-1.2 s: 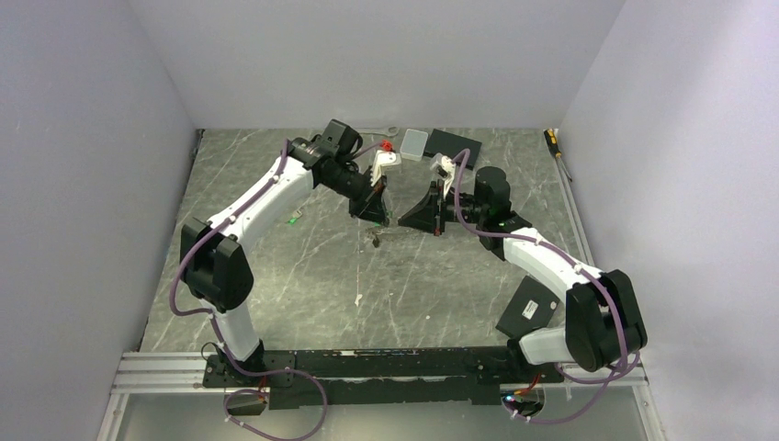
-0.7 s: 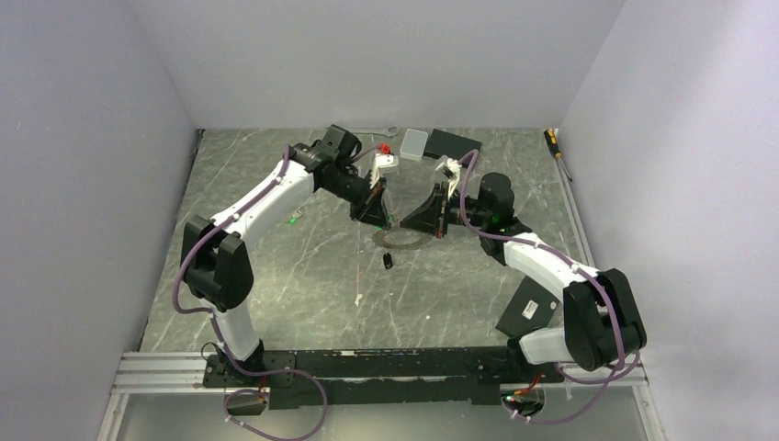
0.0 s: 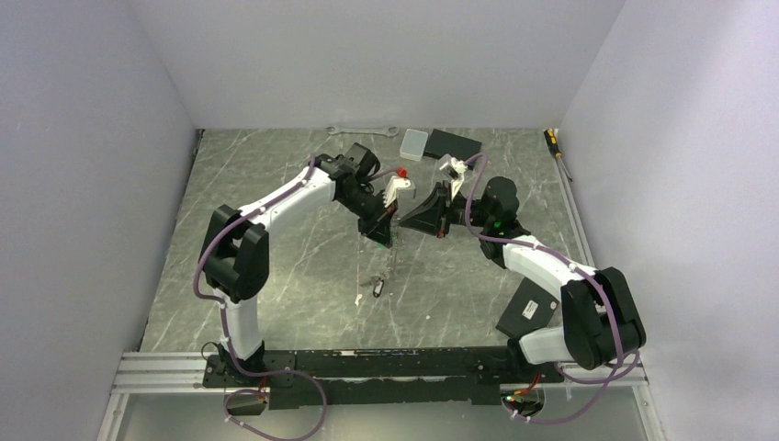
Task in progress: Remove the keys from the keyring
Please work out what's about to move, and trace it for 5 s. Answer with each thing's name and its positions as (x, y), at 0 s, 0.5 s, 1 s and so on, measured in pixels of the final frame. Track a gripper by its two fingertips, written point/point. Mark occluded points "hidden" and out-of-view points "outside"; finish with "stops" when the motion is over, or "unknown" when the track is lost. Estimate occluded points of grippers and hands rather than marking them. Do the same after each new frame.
large metal keyring: (393, 252) (400, 248) (423, 257) (435, 267) (424, 242) stops
key with black tag: (377, 287) (393, 278) (423, 287) (433, 303) (418, 281) (417, 275) stops
key with green tag: (391, 240) (367, 233) (356, 217) (351, 215) (337, 216) (299, 216) (280, 222) (268, 224) stops
robot's left gripper: (391, 245)/(391, 245) (374, 229)/(374, 229) (363, 215)/(363, 215) (360, 210)/(360, 210) (344, 213)/(344, 213) (306, 212)/(306, 212) (278, 221)/(278, 221) (274, 222)/(274, 222) (272, 218)/(279, 219) (271, 216)/(278, 216) (272, 211)/(281, 212)
robot's right gripper: (399, 221)/(399, 221) (406, 218)/(406, 218) (427, 235)/(428, 234) (438, 245)/(438, 245) (425, 214)/(425, 214) (416, 211)/(421, 209) (416, 200)/(427, 194) stops

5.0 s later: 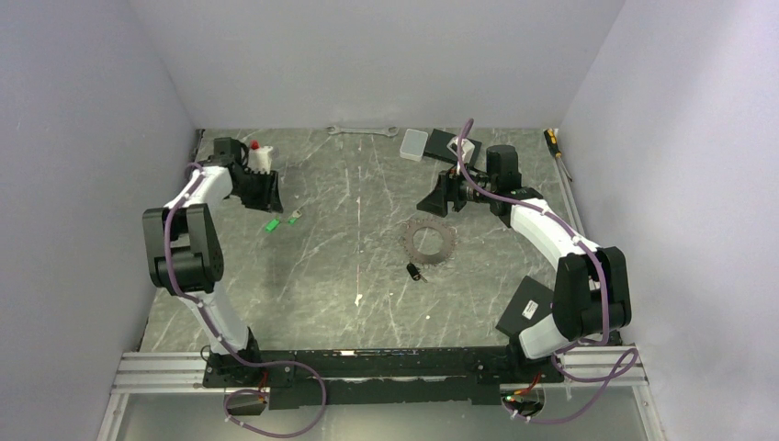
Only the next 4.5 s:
key with green tag: (271, 224) (271, 224) (272, 221) (274, 210) (277, 201) (275, 211) stops
robot's left gripper: (274, 210)/(283, 211) (273, 215)/(281, 215) (275, 216)/(280, 216) (277, 202)/(281, 202) (279, 197)/(282, 196) (269, 213)/(272, 211) (264, 221)/(272, 217) (257, 211)/(280, 205) (273, 164)/(300, 172) unknown
robot's right gripper: (418, 205)/(430, 196) (418, 205)/(430, 196) (418, 205)/(430, 196) (418, 206)/(430, 197) (418, 207)/(430, 197) (417, 207)/(429, 197) (417, 207)/(429, 197) (419, 208)/(433, 197) (452, 199)/(474, 187) unknown

